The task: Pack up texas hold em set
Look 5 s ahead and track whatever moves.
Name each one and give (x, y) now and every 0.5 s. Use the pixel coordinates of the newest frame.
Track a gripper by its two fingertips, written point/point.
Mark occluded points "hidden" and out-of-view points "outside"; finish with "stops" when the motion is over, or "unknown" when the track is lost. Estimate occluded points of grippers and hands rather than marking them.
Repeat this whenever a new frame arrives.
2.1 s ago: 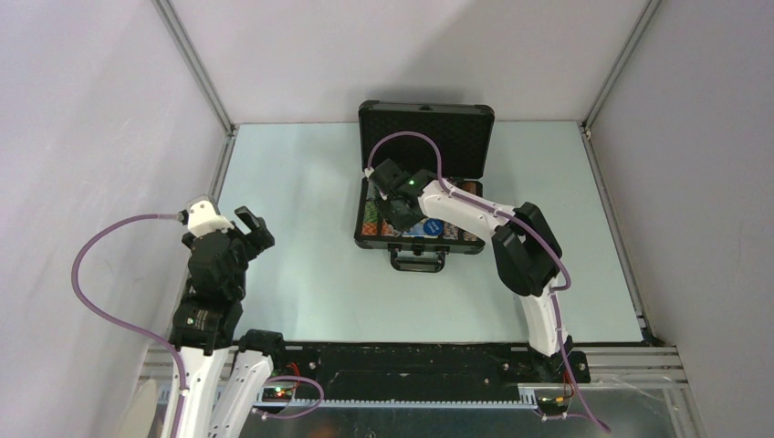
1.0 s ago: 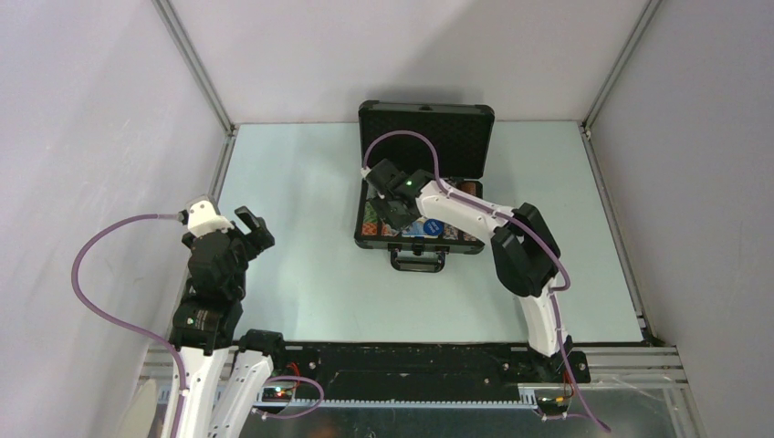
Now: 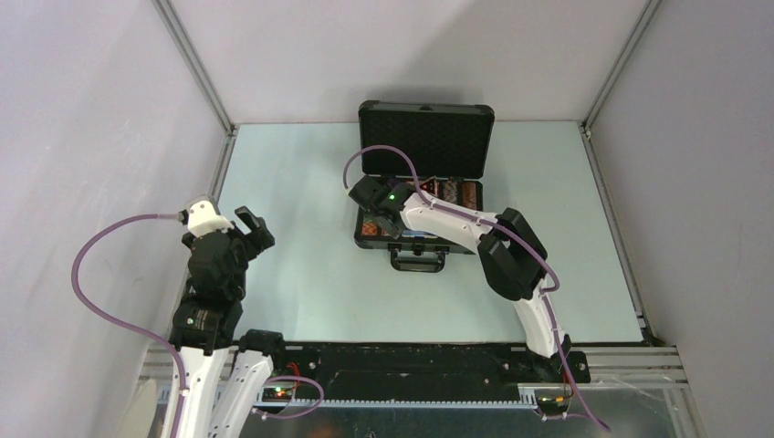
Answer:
robot's right gripper: (402, 227)/(407, 220) (402, 218)/(405, 215) (408, 210)/(410, 208) (418, 204)/(419, 203) (424, 201)/(425, 200) (424, 200)/(425, 200) (427, 210)/(432, 209) (429, 210)/(431, 210) (431, 206)/(432, 205) (466, 200)/(467, 199) (491, 216)/(491, 214)

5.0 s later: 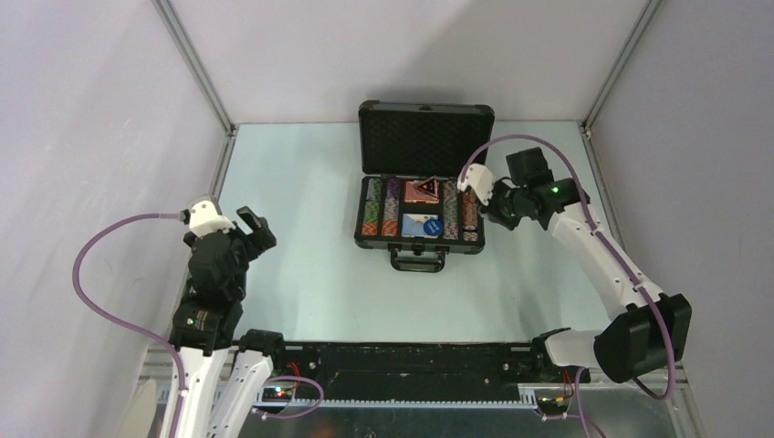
robot's right gripper: (491, 218)/(492, 217) (485, 241)/(485, 240) (477, 238)/(477, 237) (475, 241)/(475, 239) (476, 244)/(476, 242) (479, 236)/(479, 235) (479, 235)/(479, 234) (479, 240)/(479, 227) (476, 234)/(479, 215) (465, 189)/(491, 162) (468, 118)/(494, 115)

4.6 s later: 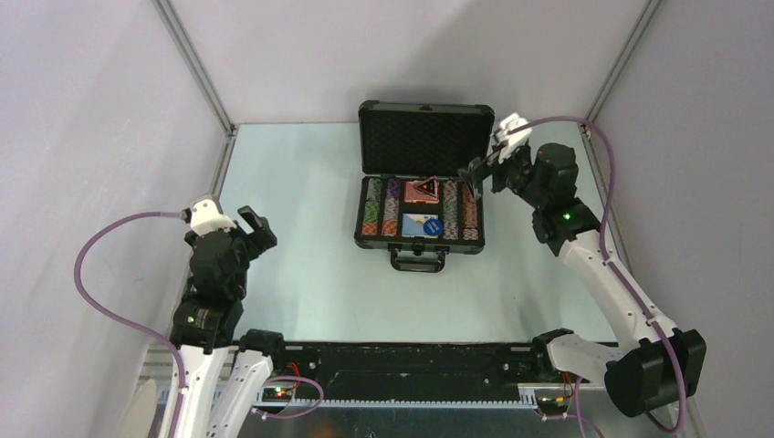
black and red triangular button: (427, 186) (427, 186) (427, 186) (427, 186) (427, 186) (424, 190) (422, 199) (422, 205) stops
robot's right gripper: (460, 169)/(491, 148) (465, 97)/(491, 100) (427, 153)/(455, 158) (422, 174)/(439, 176) (428, 176)/(441, 178) (423, 180)/(434, 181) (422, 187)/(430, 187) (421, 194)/(426, 194) (423, 181)/(436, 181) (430, 99)/(449, 102) (426, 87)/(440, 89)

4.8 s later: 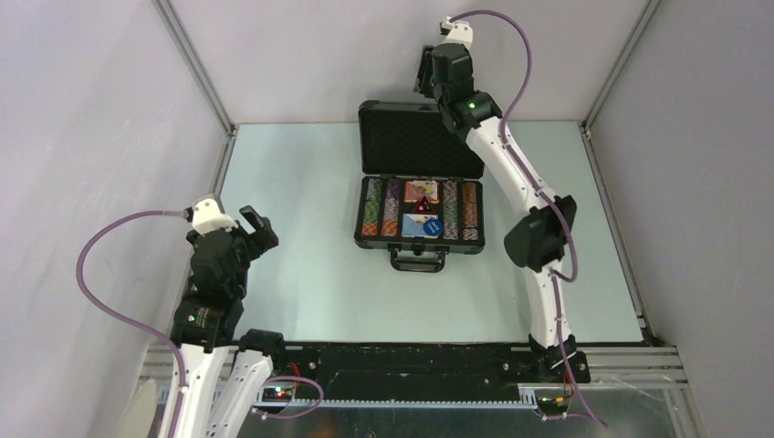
black poker case: (422, 180) (422, 191) (421, 201) (421, 214) stops
robot's left gripper: (233, 233)/(265, 219) (233, 233)/(265, 219) (233, 233)/(265, 219) (233, 233)/(266, 218) (270, 225)/(299, 216) (303, 221)/(331, 213) (303, 230)/(331, 223) stops
robot's right gripper: (422, 75)/(439, 77) (428, 96)/(440, 98) (424, 115)/(434, 116) (435, 195)/(445, 195) (448, 207)/(459, 207) (448, 243)/(462, 243) (426, 259)/(442, 254) (402, 254)/(417, 247) (402, 248)/(423, 243) (413, 244)/(436, 242) (400, 240)/(419, 235)

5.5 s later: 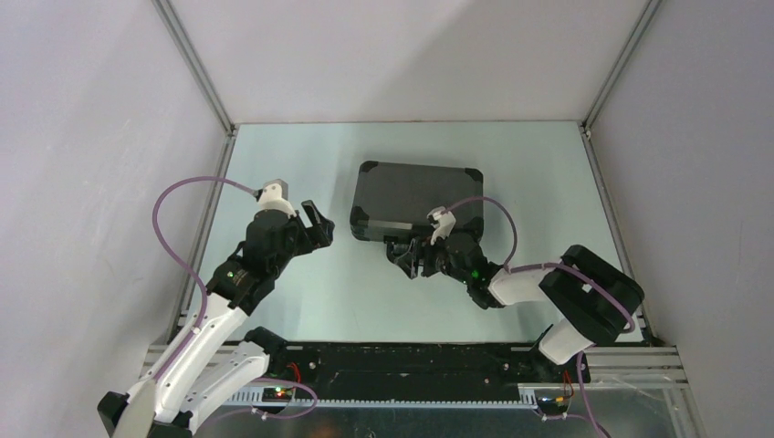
robot's left gripper: (303, 230)/(331, 223) (304, 231)/(332, 224) (316, 219)/(342, 212) (325, 234)/(349, 228) (313, 232)/(339, 227) (311, 235)/(337, 230) stops
robot's right gripper: (396, 259)/(413, 251) (417, 237)/(437, 231) (470, 233)/(486, 239) (436, 249)/(451, 252) (412, 250)/(424, 252) (406, 245)/(417, 247) (405, 246)/(416, 247) (403, 244)/(417, 244) (403, 237)/(417, 238) (400, 234)/(412, 233) (428, 235)/(432, 235)

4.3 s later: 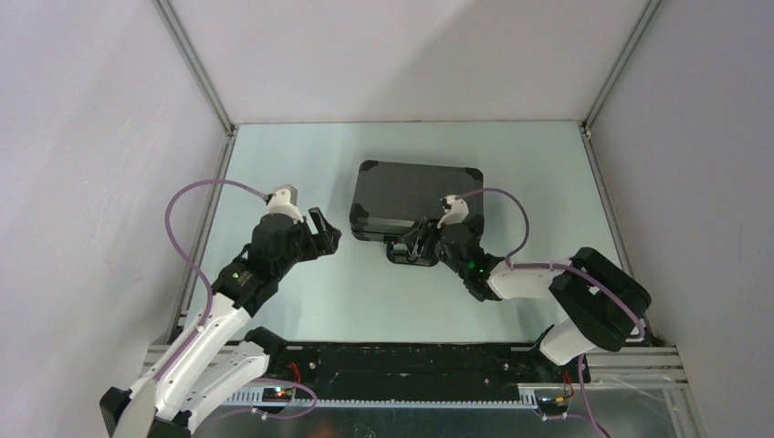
robot's right gripper: (403, 236)/(416, 236) (412, 230)/(421, 230) (435, 257)/(435, 257) (423, 253)/(423, 253) (422, 248)/(422, 248) (418, 248)/(418, 248) (418, 248)/(418, 248) (418, 248)/(418, 248) (419, 246)/(419, 246) (414, 251)/(414, 251) (420, 270)/(420, 270)

